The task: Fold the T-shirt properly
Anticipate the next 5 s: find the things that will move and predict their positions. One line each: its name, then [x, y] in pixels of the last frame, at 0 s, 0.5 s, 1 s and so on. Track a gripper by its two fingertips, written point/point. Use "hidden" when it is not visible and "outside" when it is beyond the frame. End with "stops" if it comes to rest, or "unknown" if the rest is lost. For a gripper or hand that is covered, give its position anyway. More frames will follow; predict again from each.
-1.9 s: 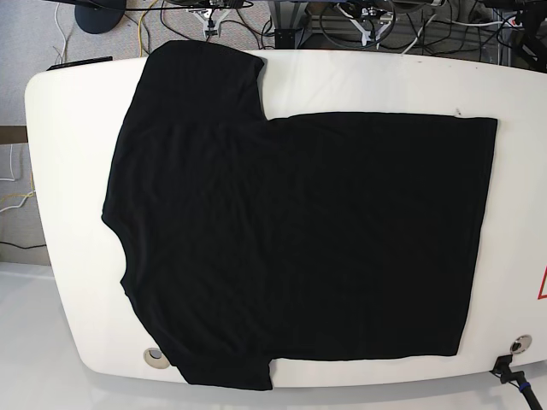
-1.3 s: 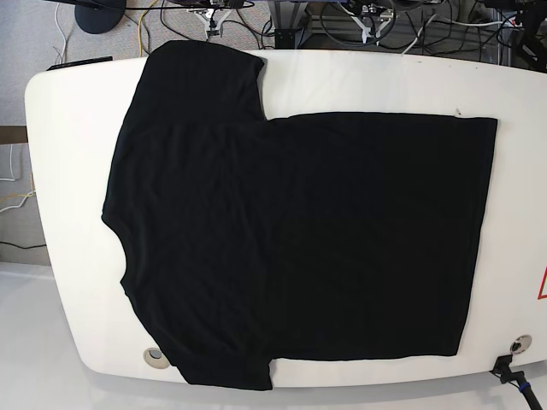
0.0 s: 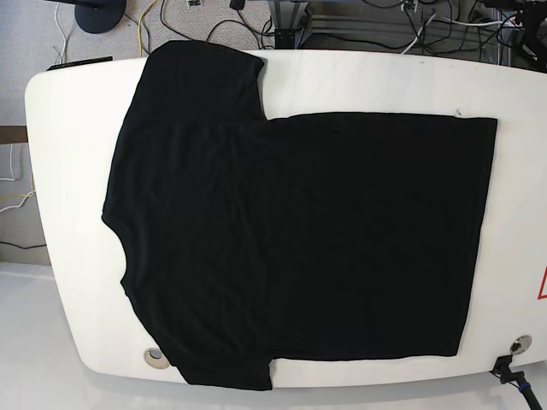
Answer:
robot's left gripper: outside outside outside [417, 7]/[417, 7] [427, 64]/[427, 64] [469, 106]/[455, 101] [456, 131]/[446, 126] [471, 142]/[457, 137] [472, 146]/[459, 140] [471, 145]/[457, 139] [467, 144]/[454, 139]
robot's right gripper: outside outside outside [120, 9]/[119, 9] [115, 89]/[115, 89] [108, 120]/[108, 120] [103, 153]/[96, 151] [100, 157]/[94, 154] [111, 147]/[103, 143] [116, 130]/[109, 126] [117, 123]/[115, 121]

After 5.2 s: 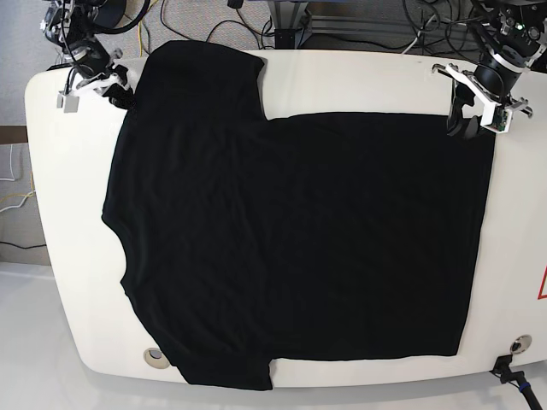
robot's left gripper: [464, 143]/[450, 137] [466, 127]/[452, 122] [465, 118]/[451, 114] [460, 113]/[445, 109] [473, 119]/[448, 113] [485, 121]/[460, 114] [485, 121]/[460, 113] [485, 121]/[460, 114] [485, 121]/[460, 114] [485, 121]/[460, 114] [486, 125]/[460, 118]
robot's right gripper: [121, 118]/[119, 116] [127, 107]/[125, 105] [130, 101]/[128, 100] [133, 101]/[132, 100] [135, 104]/[117, 95] [148, 88]/[131, 78] [180, 84]/[163, 76] [183, 59]/[165, 51] [191, 66]/[171, 60] [156, 84]/[136, 76] [168, 85]/[150, 78]

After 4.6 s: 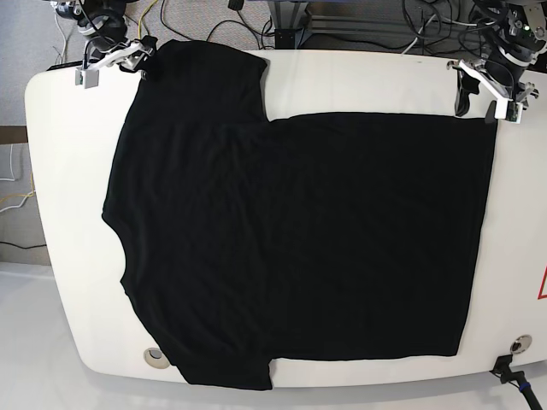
black T-shirt: [286, 225] [287, 225] [287, 225] [287, 225] [287, 225] [287, 225] [290, 221] [299, 208] [308, 205] [311, 231] [312, 234]
robot's left gripper: [486, 126]/[460, 119] [486, 126]/[461, 119] [486, 125]/[461, 118] [512, 125]/[489, 122] [501, 124]/[477, 125] [487, 137]/[464, 138] [474, 141]/[474, 141] [482, 96]/[482, 96] [483, 150]/[483, 150] [478, 183]/[478, 183] [488, 182]/[485, 182]
robot's right gripper: [155, 86]/[136, 78] [181, 83]/[163, 75] [172, 75]/[171, 74] [172, 76]/[171, 75] [172, 76]/[171, 75] [172, 76]/[171, 76] [172, 76]/[171, 76] [172, 59]/[172, 58] [157, 111]/[157, 111] [151, 208]/[150, 207] [157, 215]/[156, 214]

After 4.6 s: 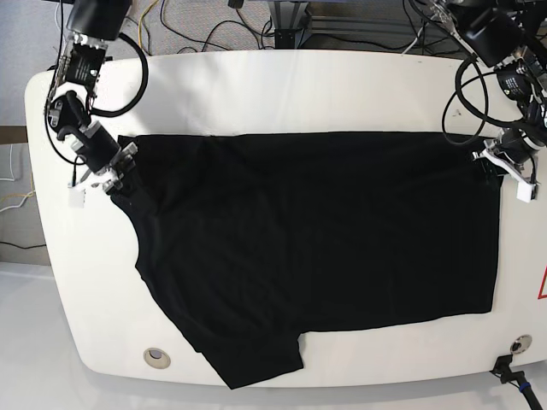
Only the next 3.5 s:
black T-shirt: [312, 234] [312, 234] [312, 235] [312, 235] [310, 237] [309, 237] [307, 233] [300, 179]
robot's left gripper: [479, 187]/[479, 187] [501, 179]/[484, 181] [545, 185]/[511, 181] [506, 167]/[471, 157] [505, 169]/[471, 159] [494, 149]/[463, 146] [473, 146]/[471, 146] [475, 94]/[472, 93]
robot's right gripper: [150, 216]/[150, 215] [158, 217]/[153, 210] [128, 199]/[95, 195] [147, 162]/[112, 164] [134, 170]/[131, 170] [135, 168]/[132, 168] [135, 161]/[133, 161] [126, 97]/[123, 97]

